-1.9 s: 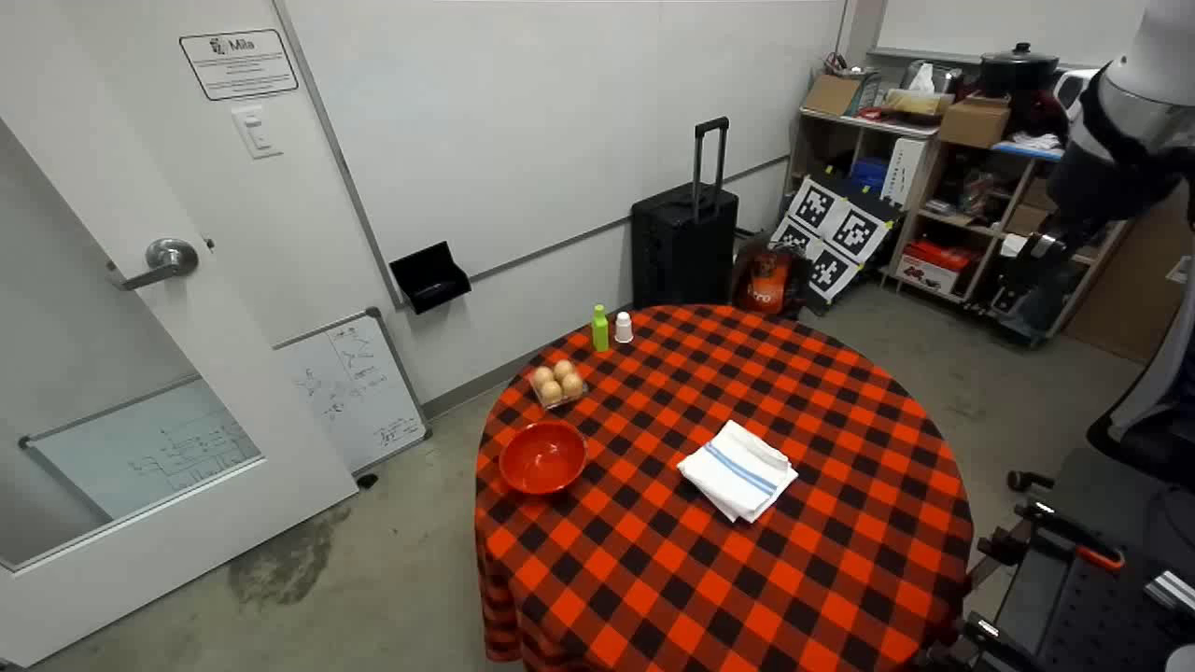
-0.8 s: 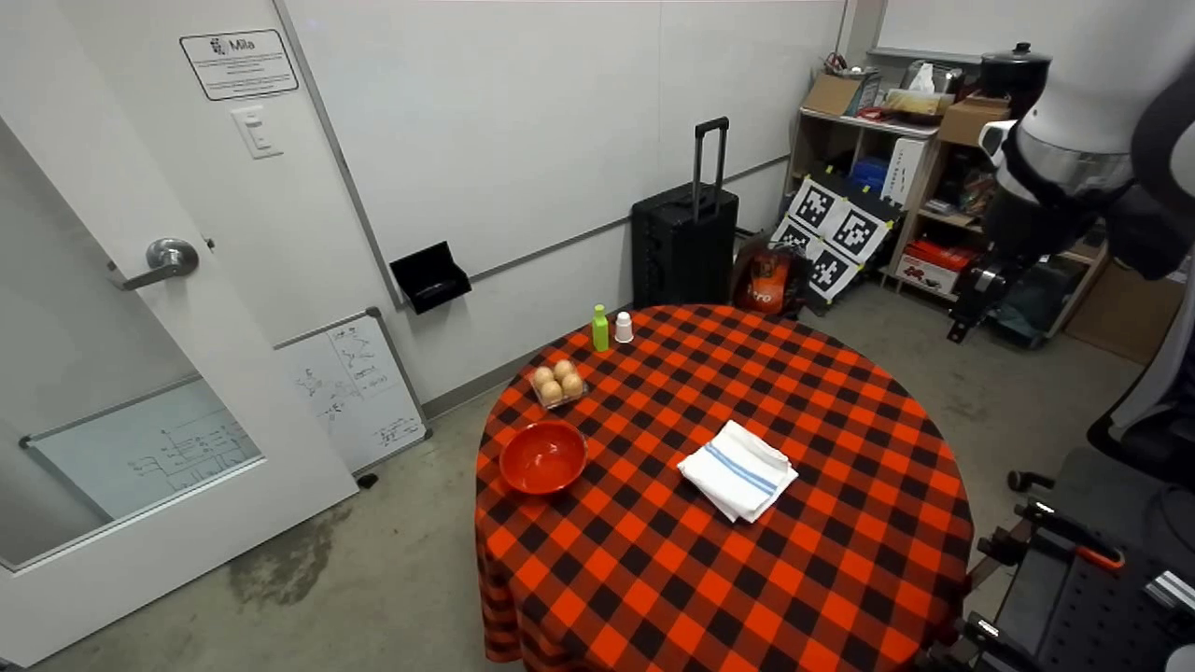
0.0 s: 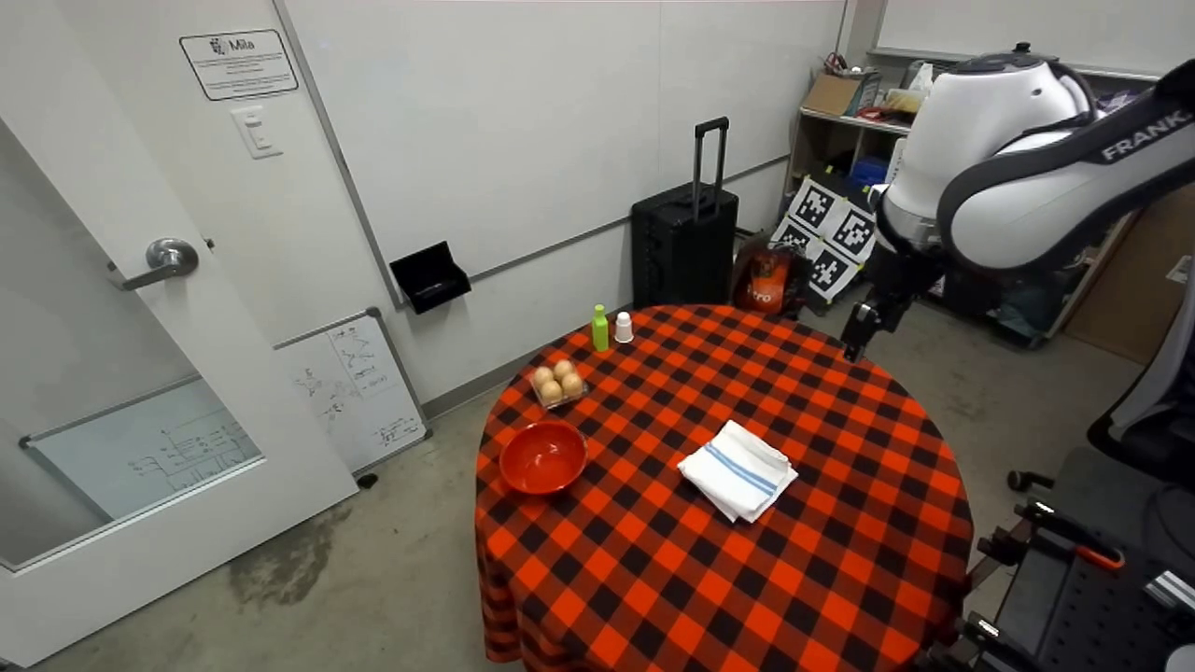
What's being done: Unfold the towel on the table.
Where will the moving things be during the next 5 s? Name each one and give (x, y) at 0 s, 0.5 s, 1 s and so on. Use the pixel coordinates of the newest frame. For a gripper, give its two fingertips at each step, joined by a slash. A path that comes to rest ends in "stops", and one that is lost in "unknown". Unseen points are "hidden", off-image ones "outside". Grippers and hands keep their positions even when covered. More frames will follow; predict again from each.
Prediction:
white towel with blue stripes: (738, 470) (738, 470) (738, 470) (738, 470) (738, 470) (738, 470) (738, 470) (738, 470) (739, 469) (739, 465) (747, 433)
gripper: (884, 328)/(850, 358) (835, 342)/(804, 371) (802, 357)/(772, 382) (797, 384)/(767, 409) (799, 416)/(772, 443) (796, 428)/(771, 456) (792, 435)/(768, 463) (786, 444)/(770, 464) (779, 447)/(777, 450) (776, 432)/(775, 433) (780, 355)/(779, 356)

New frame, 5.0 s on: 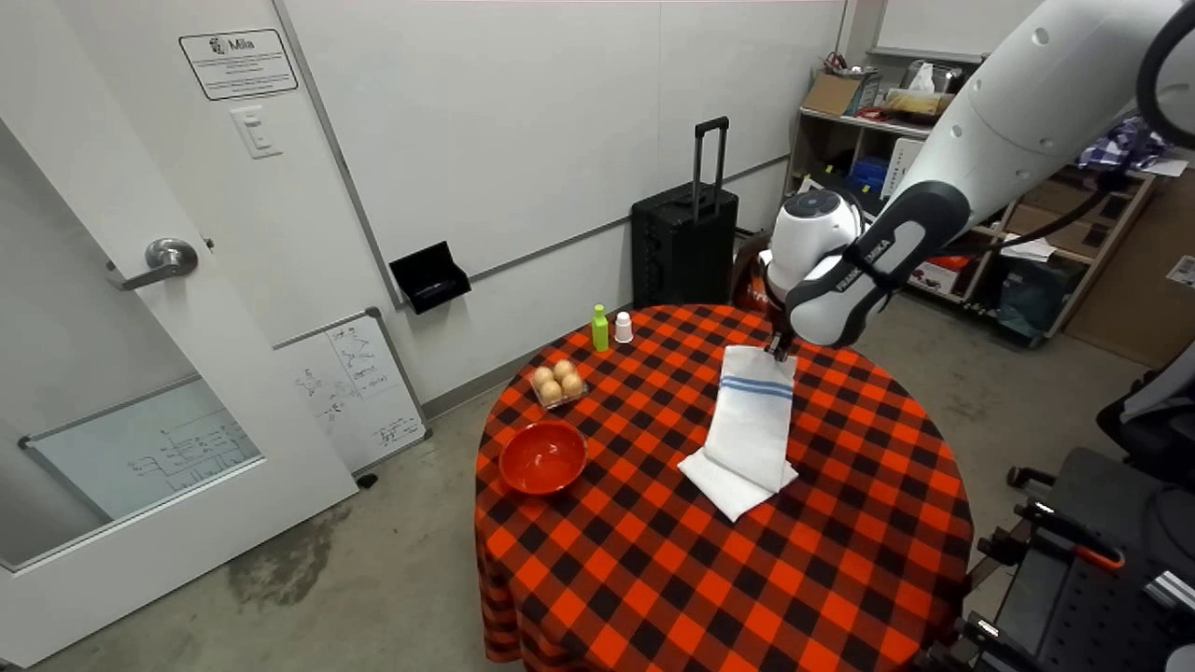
white towel with blue stripes: (747, 433) (766, 385) (817, 313) (892, 219) (965, 169) (952, 185) (892, 206) (871, 215) (857, 222) (849, 226) (923, 194)
gripper: (780, 355)/(779, 356) (809, 264)/(809, 265) (883, 165)/(883, 166) (986, 50)/(986, 51) outside outside (971, 43)/(970, 43) (926, 84)/(925, 85) (884, 136)/(883, 137) (919, 63)/(918, 64) outside

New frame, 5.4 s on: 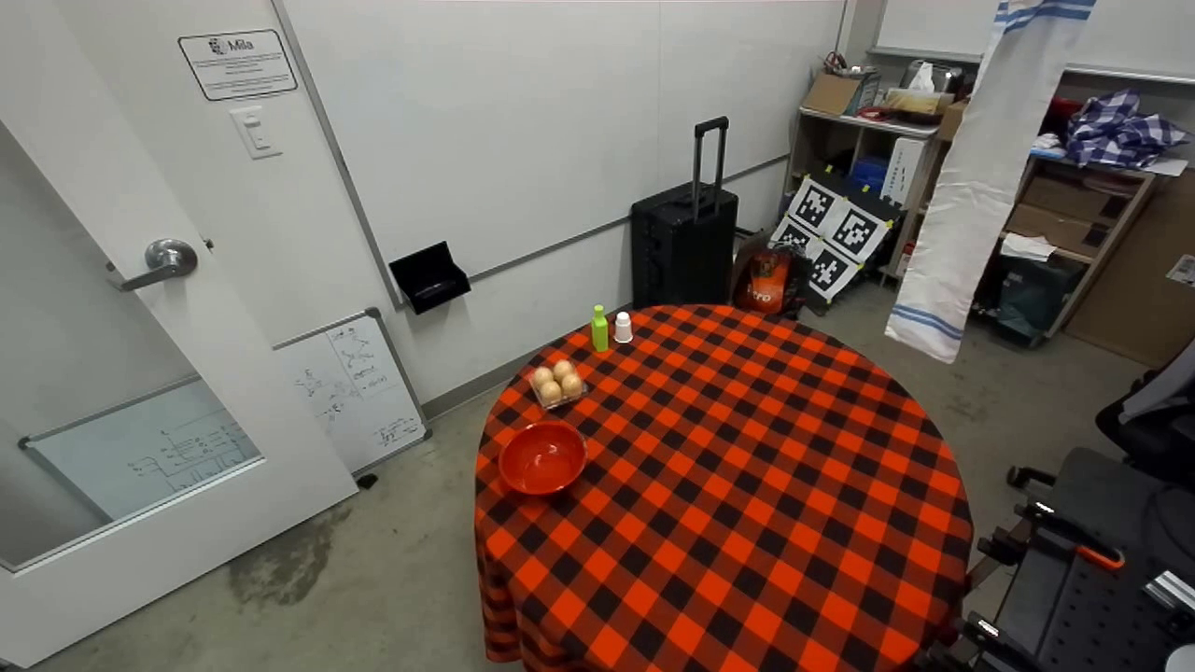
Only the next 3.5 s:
white towel with blue stripes: (982, 168) (951, 190) (851, 273) (835, 317) (818, 362) (802, 403) (790, 430) (779, 456)
gripper: outside (1019, 22)/(1018, 22) (891, 166)/(890, 166) (814, 258)/(813, 259) (773, 319)/(772, 319) (746, 380)/(745, 381) (737, 428)/(734, 434) (734, 427)/(726, 454)

